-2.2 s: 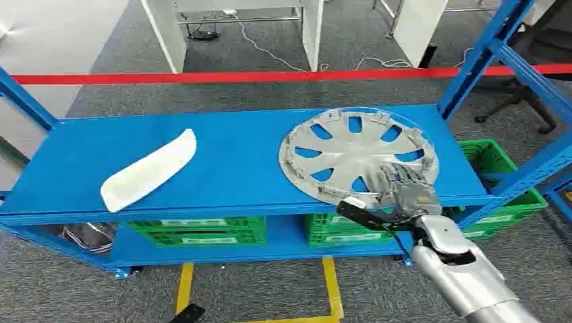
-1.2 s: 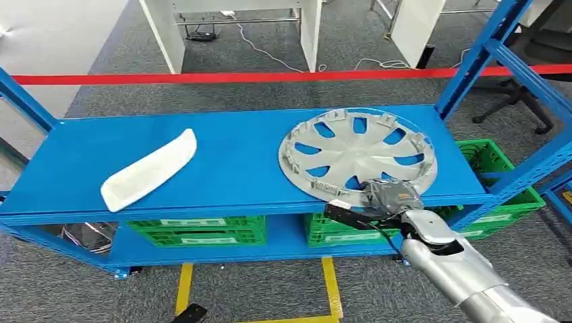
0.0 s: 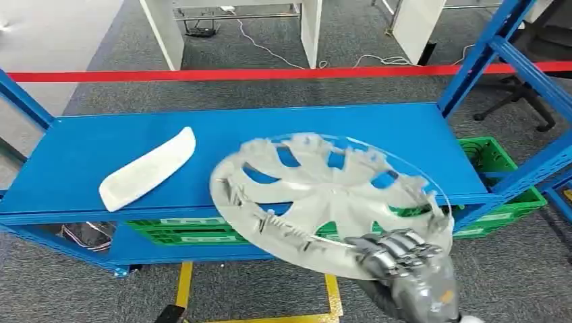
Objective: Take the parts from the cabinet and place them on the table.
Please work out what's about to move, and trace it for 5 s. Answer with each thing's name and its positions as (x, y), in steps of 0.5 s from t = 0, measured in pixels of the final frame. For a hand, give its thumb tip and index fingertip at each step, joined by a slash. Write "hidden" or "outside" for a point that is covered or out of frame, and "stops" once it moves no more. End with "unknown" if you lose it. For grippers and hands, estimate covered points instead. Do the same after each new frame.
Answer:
gray plastic wheel cover: (332, 205) (362, 187) (331, 198) (301, 209) (299, 212) (295, 212) (290, 211) (275, 217) (260, 222) (254, 225) (247, 227)
right robot hand: (357, 272)/(346, 239) (405, 267)/(426, 239) (404, 271)/(431, 245) (382, 273)/(399, 246) (373, 270)/(386, 244) (368, 270)/(379, 244) (363, 270)/(372, 244) (350, 273)/(357, 244) (338, 275)/(343, 245) (332, 276)/(337, 246) (326, 277)/(331, 247)

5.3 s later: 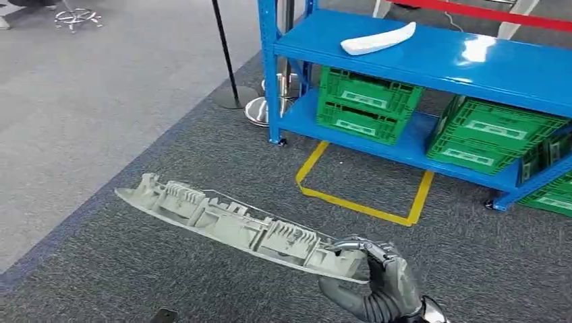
gray plastic wheel cover: (243, 228) (242, 228) (242, 228) (238, 230) (230, 232) stops
right robot hand: (323, 277)/(327, 247) (321, 278)/(324, 247) (320, 279)/(322, 247) (317, 279)/(318, 247) (311, 280)/(311, 248) stops

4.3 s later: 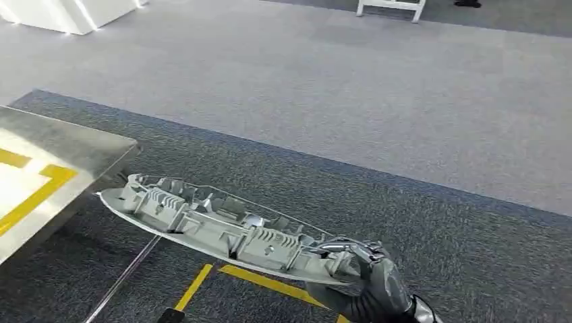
gray plastic wheel cover: (231, 229) (231, 229) (231, 229) (231, 229) (236, 217) (228, 215) (219, 216) (222, 216) (223, 217) stops
right robot hand: (307, 281)/(309, 249) (307, 281)/(310, 249) (308, 282)/(311, 248) (308, 282)/(312, 248) (321, 278)/(327, 241) (327, 281)/(330, 240) (328, 286)/(329, 243) (327, 285)/(329, 242) (318, 283)/(325, 241) (324, 285)/(326, 242) (324, 282)/(324, 240)

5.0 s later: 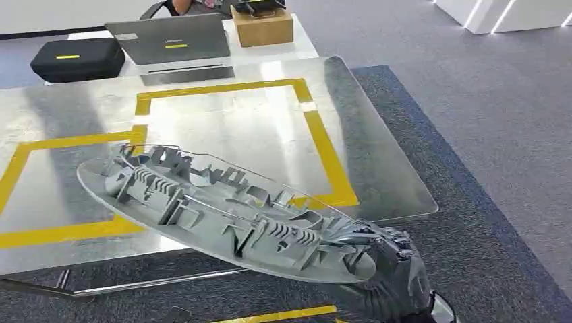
gray plastic wheel cover: (227, 215) (225, 216) (227, 212) (246, 210) (255, 188) (305, 145) (297, 159) (289, 173) (282, 187) (285, 188) (286, 189)
right robot hand: (324, 282)/(324, 240) (324, 282)/(326, 240) (318, 280)/(324, 236) (291, 251)/(291, 218) (299, 230)/(288, 200) (318, 187)/(326, 172) (319, 202)/(321, 182) (319, 217)/(315, 192) (320, 232)/(309, 203) (319, 235)/(305, 204) (315, 241)/(301, 203)

